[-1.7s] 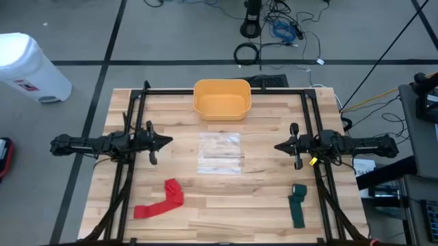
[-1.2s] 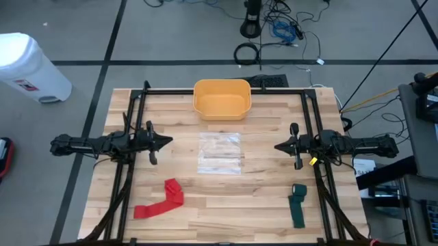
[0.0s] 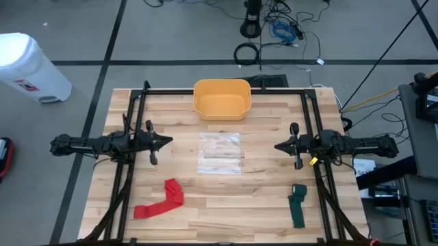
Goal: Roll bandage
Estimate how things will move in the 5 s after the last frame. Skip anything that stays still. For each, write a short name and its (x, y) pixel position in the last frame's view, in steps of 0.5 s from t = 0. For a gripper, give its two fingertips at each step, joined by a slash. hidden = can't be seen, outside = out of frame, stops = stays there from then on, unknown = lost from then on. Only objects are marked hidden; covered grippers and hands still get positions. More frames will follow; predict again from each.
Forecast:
robot's left gripper: (173, 139)/(173, 140) (173, 138)/(173, 139) (170, 136)/(170, 137) (175, 146)/(174, 147) (181, 166)/(180, 167) (169, 187)/(169, 188) (148, 209)/(148, 210) (137, 212)/(138, 213) (127, 219)/(127, 220) (135, 210)/(136, 211) (154, 192)/(155, 193)
robot's right gripper: (274, 147)/(274, 147) (276, 144)/(276, 144) (270, 143)/(270, 143) (256, 150)/(256, 145) (239, 162)/(239, 155) (225, 175)/(224, 168) (199, 191)/(198, 184) (196, 194)/(195, 187) (196, 192)/(195, 184) (197, 191)/(197, 183) (202, 185)/(201, 178)

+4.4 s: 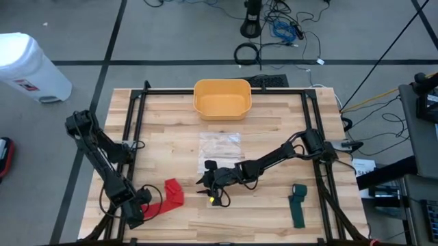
red bandage: (164, 201) (164, 201) (164, 201) (165, 201) (165, 200) (166, 200) (167, 199) (170, 197) (179, 193) (192, 187) (206, 184)
robot's left gripper: (133, 212)/(134, 213) (151, 194)/(151, 195) (151, 188)/(152, 189) (142, 206)/(142, 207) (137, 216)/(137, 219) (140, 202)/(141, 213) (146, 200)/(146, 205) (156, 200)/(156, 201) (170, 190)/(170, 190) (191, 180)/(191, 181) (203, 173)/(203, 173)
robot's right gripper: (197, 191)/(196, 183) (200, 186)/(199, 179) (206, 182)/(206, 174) (209, 181)/(208, 173) (209, 183)/(208, 171) (209, 184)/(208, 170) (209, 183)/(208, 170) (209, 184)/(208, 171) (213, 184)/(212, 173) (216, 183)/(215, 173) (215, 181)/(215, 171)

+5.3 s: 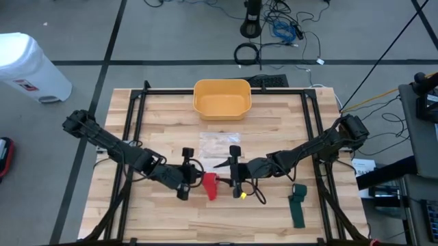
red bandage: (210, 185) (214, 184) (215, 184) (217, 184) (218, 183) (216, 180) (211, 178) (211, 174) (211, 167) (212, 167) (213, 173)
robot's left gripper: (205, 173)/(205, 173) (208, 174)/(207, 178) (205, 166)/(205, 176) (208, 171)/(207, 180) (214, 168)/(214, 175) (216, 168)/(216, 169) (208, 166)/(208, 167) (209, 163)/(209, 164) (209, 158)/(209, 158) (206, 153)/(206, 154) (205, 154)/(205, 155)
robot's right gripper: (214, 177)/(213, 167) (213, 173)/(213, 173) (214, 173)/(214, 173) (219, 174)/(219, 174) (219, 171)/(219, 171) (218, 170)/(218, 167) (225, 177)/(226, 166) (218, 183)/(220, 173) (216, 179)/(218, 172) (222, 178)/(222, 178) (226, 193)/(226, 191)

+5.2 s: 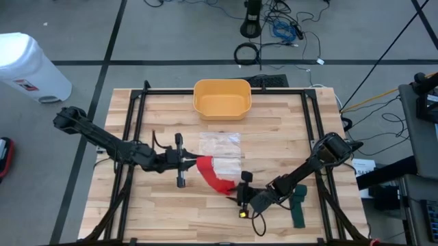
red bandage: (213, 177) (214, 178) (214, 179) (218, 180) (221, 177) stops
robot's left gripper: (206, 157)/(206, 158) (206, 161)/(206, 161) (206, 163)/(206, 163) (216, 164)/(216, 165) (222, 159)/(222, 159) (223, 154)/(223, 155) stops
robot's right gripper: (226, 196)/(227, 190) (227, 193)/(228, 183) (234, 184)/(235, 175) (237, 175)/(238, 166) (234, 171)/(235, 162) (231, 170)/(231, 163) (226, 171)/(226, 164) (226, 174)/(226, 168) (227, 182)/(226, 174) (224, 171)/(225, 162) (223, 170)/(224, 161)

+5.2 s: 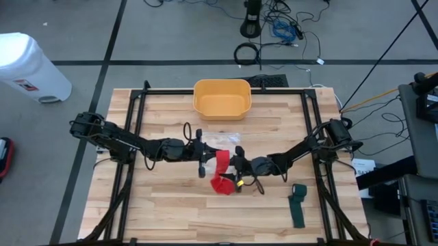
red bandage: (222, 174) (222, 175) (222, 176) (222, 175) (224, 173) (224, 170) (225, 168) (227, 170) (227, 167) (227, 163) (226, 155)
robot's left gripper: (223, 152)/(223, 152) (220, 154)/(220, 155) (219, 162)/(219, 163) (218, 167)/(218, 168) (216, 171)/(216, 172) (217, 175)/(217, 175) (220, 174)/(219, 174) (221, 162)/(221, 163) (222, 157)/(222, 158) (223, 152)/(223, 152) (220, 141)/(220, 142)
robot's right gripper: (218, 172)/(219, 164) (220, 163)/(220, 163) (220, 158)/(220, 158) (220, 157)/(220, 157) (224, 151)/(224, 151) (223, 149)/(223, 149) (223, 147)/(223, 147) (223, 160)/(223, 160) (223, 168)/(223, 168) (225, 173)/(224, 164) (228, 166)/(229, 153)

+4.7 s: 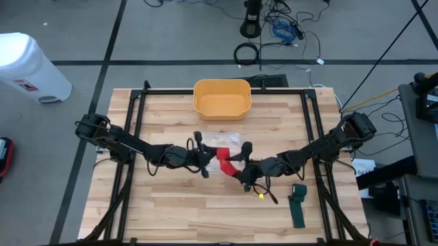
red bandage: (227, 161) (225, 152) (223, 153) (220, 165) (219, 175) (219, 174) (219, 171) (222, 163) (223, 160) (222, 167) (222, 167)
robot's left gripper: (222, 148)/(222, 148) (220, 140)/(220, 141) (220, 142)/(220, 143) (217, 157)/(217, 158) (219, 165)/(219, 165) (221, 165)/(221, 166) (219, 152)/(219, 153) (220, 147)/(220, 147) (221, 152)/(221, 152) stops
robot's right gripper: (226, 173)/(225, 160) (231, 158)/(232, 149) (230, 176)/(231, 164) (241, 174)/(240, 163) (230, 181)/(226, 172) (222, 188)/(219, 182) (223, 174)/(223, 174) (229, 178)/(230, 169) (231, 176)/(233, 167) (223, 177)/(223, 167) (220, 174)/(220, 174)

